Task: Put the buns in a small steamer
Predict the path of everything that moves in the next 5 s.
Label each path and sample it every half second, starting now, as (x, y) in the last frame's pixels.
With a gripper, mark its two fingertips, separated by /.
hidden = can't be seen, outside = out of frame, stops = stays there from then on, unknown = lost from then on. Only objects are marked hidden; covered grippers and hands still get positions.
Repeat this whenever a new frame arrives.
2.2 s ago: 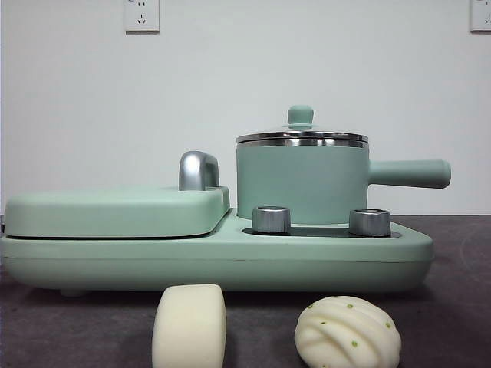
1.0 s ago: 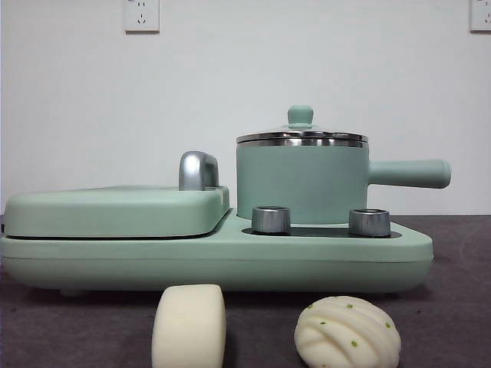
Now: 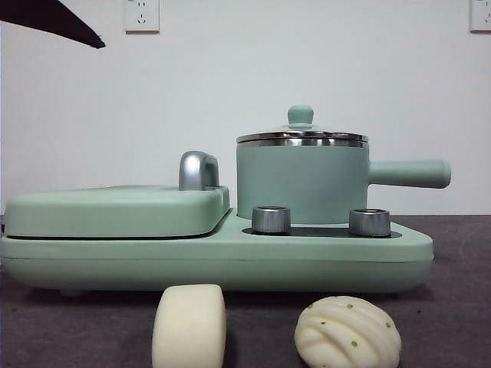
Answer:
glass pot lid with green knob: (302, 128) (302, 128) (302, 128) (302, 128) (302, 128) (303, 126) (296, 115) (238, 98) (165, 91) (156, 90) (152, 91)
plain white rectangular bun: (189, 330) (189, 330) (189, 330) (189, 330) (189, 330) (189, 330) (189, 330) (189, 330) (189, 330) (194, 322) (245, 192)
left gripper: (104, 46)/(138, 0) (159, 56)/(210, 1) (211, 77)/(264, 33) (258, 99)/(310, 69) (281, 124)/(319, 111) (291, 120)/(315, 117) (284, 103)/(309, 100) (228, 86)/(249, 82) (156, 79)/(177, 77) (149, 78)/(171, 77) (143, 79)/(165, 78)
right gripper: outside outside outside outside outside outside outside (341, 25)/(402, 47) (137, 200)/(245, 231) (158, 332)/(226, 310) (222, 196)/(269, 181)

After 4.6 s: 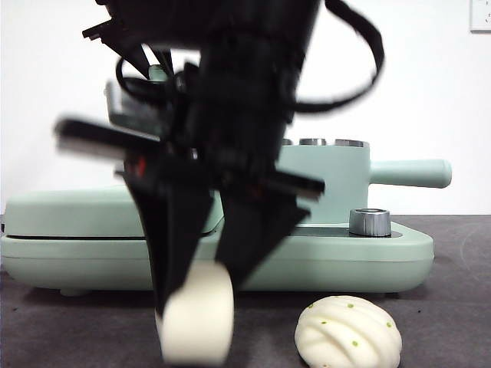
plain white rectangular bun: (195, 314) (260, 156) hidden hidden hidden hidden hidden hidden hidden hidden hidden
swirled bun with green specks: (348, 336) (348, 336) (348, 336) (348, 336) (348, 336) (348, 336) (348, 336) (347, 336) (334, 303) (322, 194) (315, 117)
left gripper: (149, 78)/(171, 77) (142, 79)/(163, 78) (139, 80)/(160, 78) (139, 80)/(160, 78) (142, 80)/(164, 78) (146, 80)/(168, 78) (148, 79)/(170, 77) stops
right gripper: (162, 317)/(228, 291) (240, 161)/(280, 150) (273, 140)/(300, 136) (258, 150)/(305, 152) (281, 76)/(341, 98) (321, 66)/(386, 95) (326, 271)/(405, 260) (321, 349)/(392, 324) (322, 329)/(381, 304) (311, 210)/(354, 199) (306, 135)/(338, 136)

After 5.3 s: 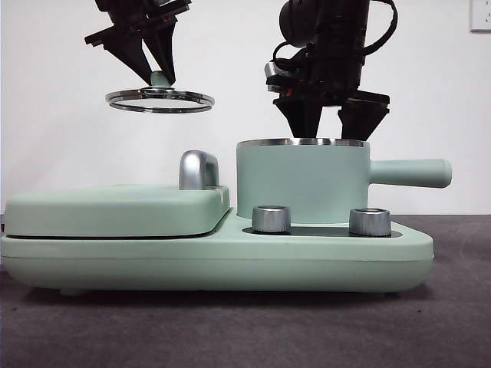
glass pot lid with green knob: (160, 97) (163, 97) (220, 91) (271, 81) (297, 105) (304, 124) (303, 128) stops
left gripper: (151, 85)/(173, 83) (154, 86)/(176, 83) (209, 77)/(232, 74) (257, 65)/(284, 62) (282, 90)/(309, 86) (290, 114)/(316, 109) (290, 120)/(316, 115) (290, 123)/(315, 119) (278, 107)/(309, 100) (223, 27)/(288, 0) outside
right gripper: (306, 159)/(344, 162) (291, 94)/(344, 103) outside outside outside outside outside outside outside outside outside

